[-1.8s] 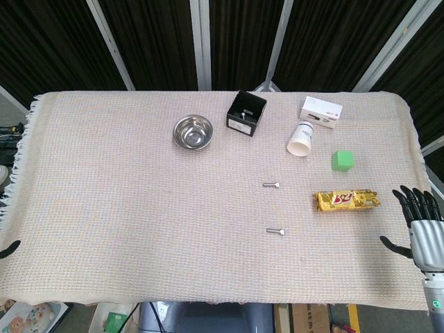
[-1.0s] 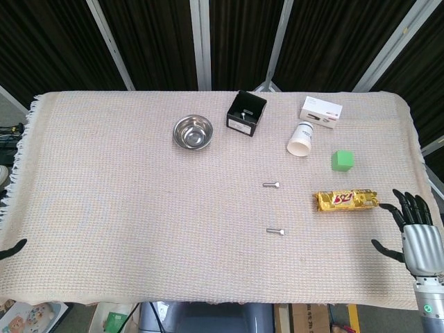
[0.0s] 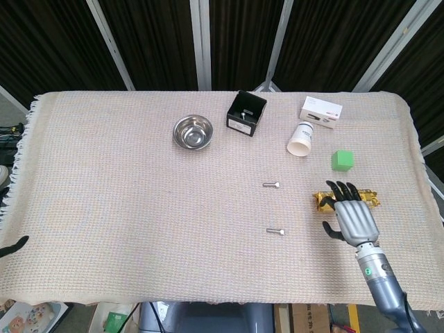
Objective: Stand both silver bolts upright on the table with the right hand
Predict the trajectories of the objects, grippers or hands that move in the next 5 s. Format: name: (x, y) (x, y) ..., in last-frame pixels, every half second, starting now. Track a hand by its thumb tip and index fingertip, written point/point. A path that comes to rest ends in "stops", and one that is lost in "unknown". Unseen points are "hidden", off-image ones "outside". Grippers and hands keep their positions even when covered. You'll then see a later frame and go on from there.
right robot hand: (323, 222)/(320, 206) (292, 231)/(289, 215) (282, 232)/(280, 221) (279, 236)/(278, 226) (273, 236)/(272, 228) (269, 235)/(269, 229) (269, 234)/(269, 229) (271, 234)/(271, 230) (273, 235)/(273, 231) (271, 230)/(272, 225) (276, 227)/(277, 222)

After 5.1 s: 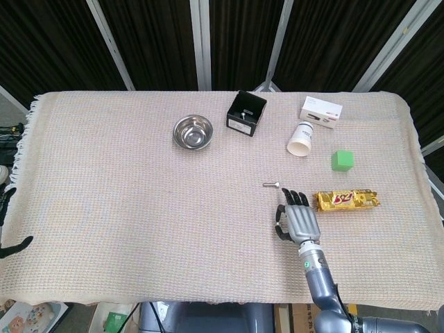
silver hex bolt: (281, 224) (282, 225) (289, 223) (299, 226) (303, 229) (304, 230) (304, 231) (304, 231) (304, 231) hidden hidden
left robot hand: (33, 237)/(16, 187) (33, 237)/(17, 188) (33, 237)/(16, 187) (33, 237)/(16, 188) (33, 237)/(17, 188) (34, 237)/(17, 188) (33, 237)/(17, 188) (33, 237)/(17, 188) (34, 237)/(17, 188) (30, 234)/(12, 186) (28, 232)/(7, 185)
right robot hand: (277, 226)/(277, 221) (278, 227)/(278, 222) (285, 225)/(286, 221) (296, 228)/(297, 224) (300, 231)/(302, 227) (301, 233)/(302, 228) (302, 234)/(303, 229) (302, 238)/(302, 222) (298, 228)/(297, 203) (280, 212)/(278, 188) (266, 198)/(266, 175)

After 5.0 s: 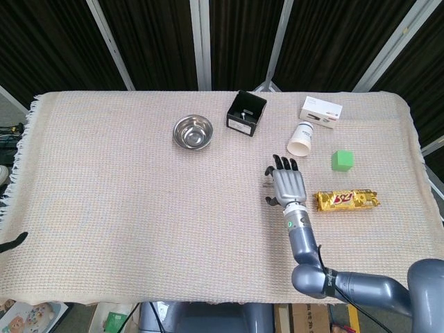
right robot hand: (266, 198)/(266, 175) (262, 196)/(262, 178) (262, 191)/(263, 177) (265, 190)/(266, 179) (267, 189)/(268, 181) (267, 188)/(268, 183) (267, 188)/(268, 184) (267, 189)/(268, 184) (262, 188)/(264, 183) (265, 185)/(268, 180) (269, 184)/(272, 179)

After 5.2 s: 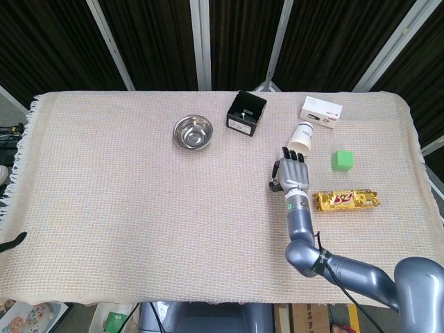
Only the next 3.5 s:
right robot hand: (271, 183)/(273, 178) (272, 185)/(275, 180) (275, 186)/(277, 182) (276, 186)/(279, 179) (278, 182)/(280, 163) (295, 190)/(297, 156) (331, 222)/(333, 186) (350, 241)/(354, 206)

